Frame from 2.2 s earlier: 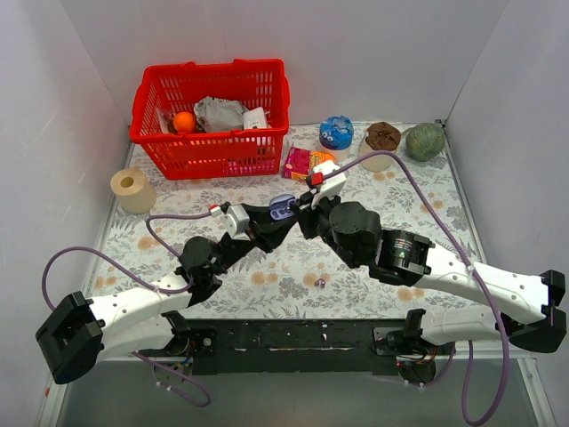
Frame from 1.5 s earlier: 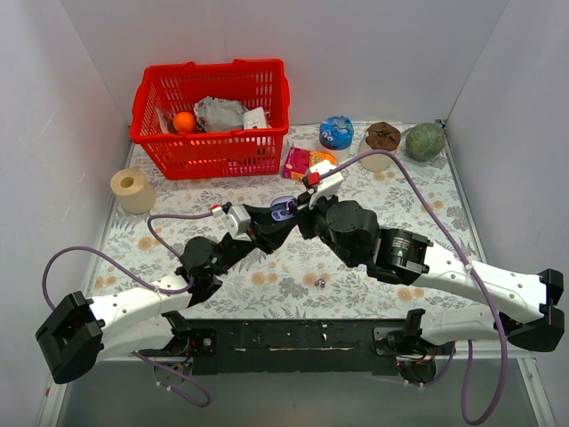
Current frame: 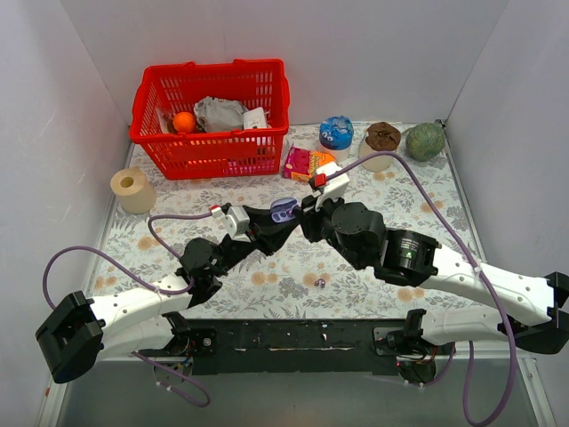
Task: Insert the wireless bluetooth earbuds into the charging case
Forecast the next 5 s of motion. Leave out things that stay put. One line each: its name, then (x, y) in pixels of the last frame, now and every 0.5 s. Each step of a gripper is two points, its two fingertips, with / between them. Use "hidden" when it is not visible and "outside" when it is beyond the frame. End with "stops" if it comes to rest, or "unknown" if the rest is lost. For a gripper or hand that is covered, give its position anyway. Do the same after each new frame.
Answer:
robot's right gripper: (295, 208)/(301, 205) (297, 209)/(304, 205) (293, 208)/(301, 204) (293, 208)/(301, 204) (292, 207)/(301, 202) (292, 208)/(301, 203) (292, 207)/(301, 201) (289, 208)/(299, 200) (302, 201)/(310, 195) (303, 206)/(310, 201) (293, 207)/(301, 202)

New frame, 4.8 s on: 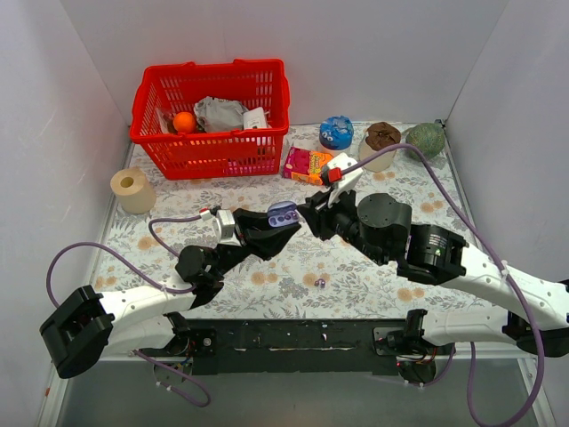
purple charging case: (283, 214) (282, 215) (279, 214) (257, 224) (250, 236) (250, 240) (250, 241) (250, 242) (247, 242) stops
purple earbud: (290, 217) (289, 217) (286, 215) (265, 225) (258, 237) (257, 240) (257, 242) (257, 243) (255, 243) stops
purple earbud: (320, 283) (320, 283) (320, 283) (320, 283) (320, 283) (320, 282) (320, 280) hidden (315, 266) (315, 266) hidden
robot's left gripper: (295, 214)/(300, 224) (297, 217)/(301, 227) (290, 213)/(295, 223) (272, 222)/(277, 232) (261, 237)/(265, 246) (263, 241)/(267, 249) (263, 241)/(267, 250) (263, 243)/(267, 251) (261, 243)/(265, 251) stops
robot's right gripper: (298, 205)/(305, 200) (296, 210)/(303, 205) (307, 213)/(315, 208) (320, 233)/(327, 229) (320, 280)/(327, 276) (319, 279)/(327, 276) (322, 281)/(324, 280) (319, 265)/(319, 265) (315, 260)/(326, 252) (324, 273)/(324, 273) (315, 265)/(315, 265)

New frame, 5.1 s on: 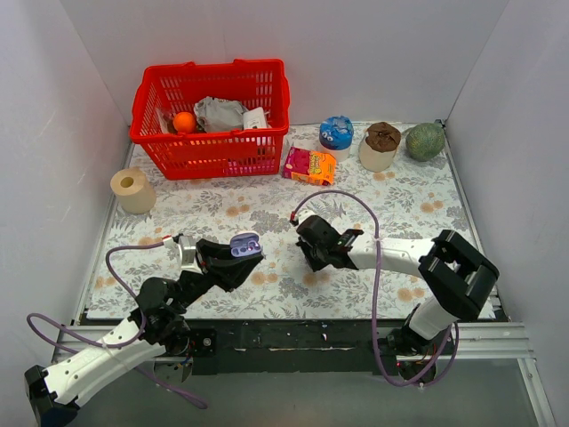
robot's right gripper: (312, 261)/(312, 261) (315, 254)/(315, 254) (313, 249)/(313, 249) (311, 246)/(311, 246) (298, 251)/(305, 244) (298, 260)/(306, 252) (298, 258)/(306, 250) (300, 255)/(309, 247) (296, 249)/(305, 241) (299, 252)/(306, 245) (301, 249)/(304, 246)

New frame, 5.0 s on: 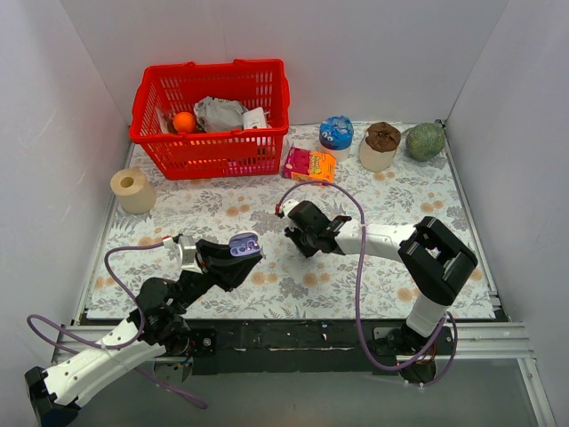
purple earbud: hidden hidden hidden hidden (318, 244) (309, 246) (305, 246) (304, 246) (306, 246) (305, 245) (296, 236)
robot's right gripper: (301, 249)/(304, 246) (301, 247)/(301, 247) (305, 239)/(310, 235) (315, 242)/(318, 240) (326, 242)/(326, 242) (312, 247)/(312, 247) (304, 232)/(307, 231) (305, 239)/(315, 234) (307, 244)/(317, 239) (306, 246)/(315, 242) (308, 243)/(308, 243)

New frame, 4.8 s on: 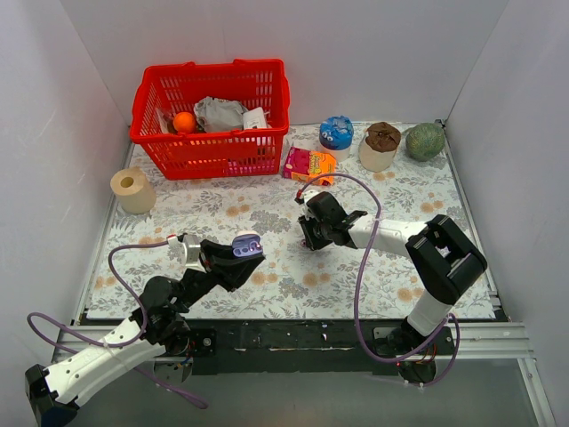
purple charging case: (247, 244) (246, 244) (246, 244) (245, 244) (244, 245) (244, 245) (244, 245) (243, 245) (244, 242) (252, 219) (261, 196)
purple earbud: (254, 246) (253, 246) (253, 246) (252, 247) (252, 247) (252, 247) (252, 247) (250, 247) (251, 243) (259, 219) (267, 195)
purple earbud: (305, 244) (284, 225) (284, 225) (284, 225) (285, 224) (288, 226) hidden hidden (300, 232) (297, 208) (290, 188)
robot's left gripper: (258, 247)/(263, 254) (258, 247)/(262, 254) (258, 247)/(262, 254) (254, 248)/(259, 255) (255, 248)/(260, 255) (255, 248)/(260, 255) (255, 248)/(260, 255) (255, 248)/(260, 255) (253, 245)/(259, 252) (261, 220)/(269, 227) (265, 188)/(275, 195)
robot's right gripper: (307, 244)/(311, 242) (308, 244)/(308, 244) (298, 233)/(303, 231) (277, 214)/(285, 211) (280, 219)/(288, 216) (285, 223)/(291, 222) (295, 227)/(297, 227) (295, 235)/(296, 235) (293, 229)/(294, 228) (297, 200)/(298, 200) (282, 179)/(283, 180)

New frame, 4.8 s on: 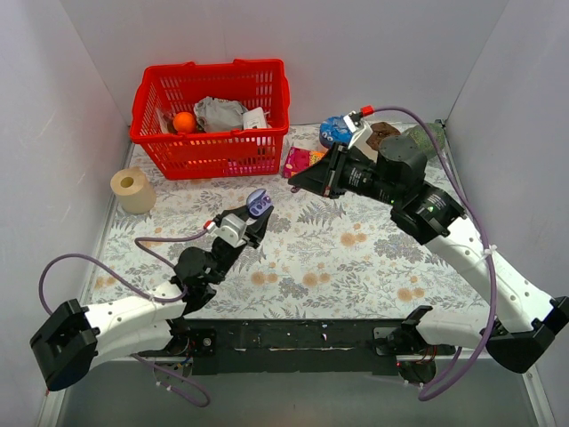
purple charging case: (259, 202) (266, 186) (267, 183) (268, 184) (270, 188) (271, 193) (277, 199) (284, 206) (283, 221) (275, 242) (278, 256)
purple earbud: (265, 201) (272, 183) (273, 181) (274, 181) hidden hidden hidden (291, 207) (290, 220) (283, 243) (285, 259)
purple earbud: (294, 189) (283, 188) hidden hidden hidden hidden hidden (278, 209) (276, 221) (269, 241) (273, 254)
robot's left gripper: (263, 199)/(273, 205) (270, 179)/(281, 184) (273, 178)/(284, 183) (276, 180)/(286, 185) (279, 186)/(288, 191) (283, 192)/(291, 196) (289, 201)/(295, 206) (299, 211)/(303, 216) (297, 221)/(301, 227) (284, 251)/(285, 258) (290, 262)/(291, 270)
robot's right gripper: (290, 179)/(291, 179) (277, 178)/(279, 178) (273, 184)/(274, 184) (269, 181)/(271, 182) (267, 182)/(269, 182) (268, 186)/(270, 186) (272, 194)/(274, 194) (272, 186)/(277, 184) (281, 182)/(286, 179) (296, 242)/(303, 229) (280, 247)/(296, 222)

